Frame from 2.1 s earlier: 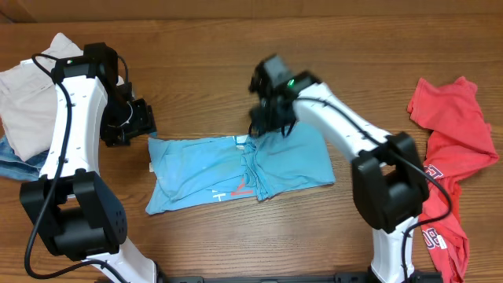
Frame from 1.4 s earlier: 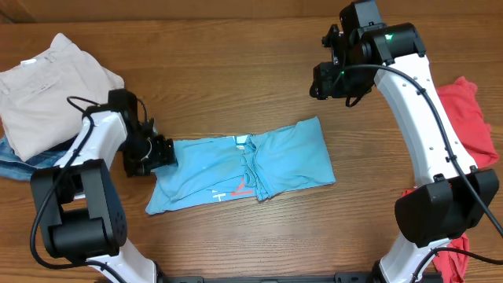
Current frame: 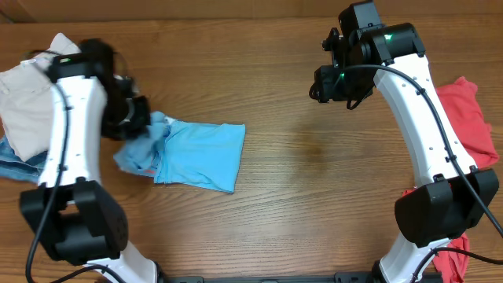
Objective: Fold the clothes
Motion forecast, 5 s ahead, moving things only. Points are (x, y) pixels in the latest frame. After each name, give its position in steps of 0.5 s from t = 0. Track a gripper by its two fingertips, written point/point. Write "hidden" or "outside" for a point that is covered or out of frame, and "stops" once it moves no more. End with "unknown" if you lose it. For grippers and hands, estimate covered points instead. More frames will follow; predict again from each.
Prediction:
light blue printed t-shirt: (186, 153) (200, 156) (207, 158) (211, 158) (210, 155) (210, 154) (210, 154) (216, 151) stops
robot's left gripper: (149, 136)/(151, 135) (203, 141)/(207, 141) (229, 142)/(236, 143) (237, 141)/(251, 143) (171, 122)/(188, 119) (168, 138)/(185, 135) stops
robot's right gripper: (315, 97)/(335, 96) (316, 99)/(336, 98) (316, 100)/(336, 98) (315, 101)/(335, 99) (261, 123)/(279, 116) (213, 153)/(229, 143) (238, 141)/(246, 136) (271, 124)/(285, 119) (254, 143)/(269, 138) (223, 165)/(235, 158) (220, 171)/(230, 163)

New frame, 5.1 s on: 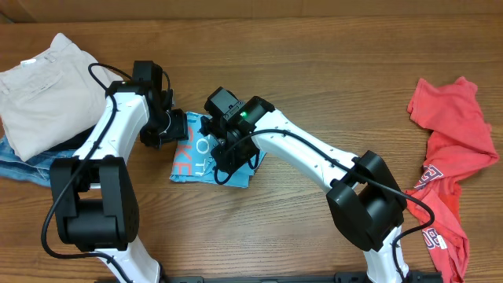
robot's left gripper: (167, 141)/(187, 137) (167, 141)/(187, 137) (166, 141)/(187, 137) (174, 139)/(179, 138) (179, 151)/(180, 151) (176, 135)/(179, 134) (202, 127)/(206, 126) (197, 151)/(201, 151) stops
robot's right gripper: (222, 170)/(232, 161) (222, 173)/(232, 165) (224, 172)/(232, 166) (231, 172)/(231, 172) (269, 158)/(269, 158) (271, 158)/(271, 158) (277, 162)/(278, 162) (278, 166)/(284, 165) (245, 155)/(255, 149) (236, 155)/(245, 148) (251, 161)/(251, 161)

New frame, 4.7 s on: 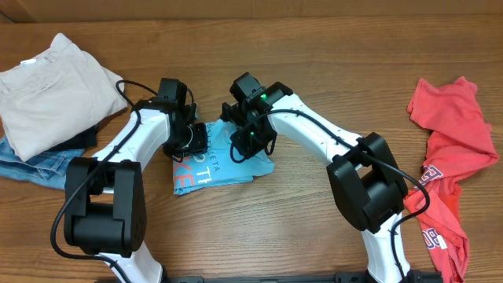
light blue printed t-shirt: (222, 156) (225, 156) (222, 161) (211, 177) (211, 178) (217, 183) (219, 183) (187, 132) (130, 100) (79, 79) (53, 89)
robot's left gripper: (197, 151)/(204, 150) (199, 152)/(207, 150) (194, 163)/(201, 161) (201, 182)/(207, 180) (194, 139)/(217, 141) (207, 153)/(224, 154) (221, 158)/(222, 158) (177, 105)/(177, 104) (117, 78)/(118, 78) (57, 58)/(58, 57) (6, 73)/(8, 72)
robot's right gripper: (243, 154)/(243, 154) (261, 160)/(262, 159) (276, 148)/(282, 146) (295, 134)/(303, 132) (293, 134)/(301, 132) (292, 134)/(301, 132) (292, 134)/(301, 132) (294, 133)/(302, 131) (299, 131)/(307, 129) stops

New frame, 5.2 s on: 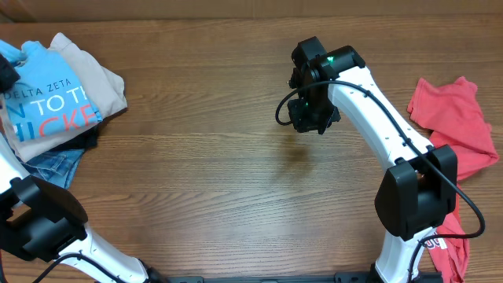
robot's left gripper: (2, 79)/(4, 77) outside (50, 68)/(84, 51) (147, 72)/(187, 71) (142, 116)/(182, 112) (138, 141)/(185, 144) (123, 179)/(172, 180) stops
robot's right gripper: (299, 131)/(308, 129) (299, 131)/(308, 129) (285, 116)/(302, 113) (309, 80)/(341, 85) (345, 94)/(383, 101) (359, 139)/(401, 141) (360, 170)/(403, 172) (361, 173)/(403, 175) (359, 171)/(400, 167) (350, 163)/(391, 156) (350, 163)/(391, 156)

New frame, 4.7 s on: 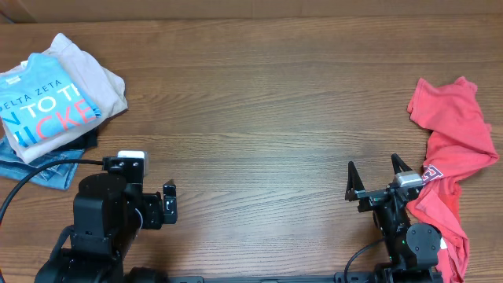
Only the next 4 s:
robot's left gripper: (123, 182)/(171, 183) (122, 182)/(171, 183) (119, 189)/(168, 189) (134, 183)/(178, 183) (132, 167)/(174, 165) stops

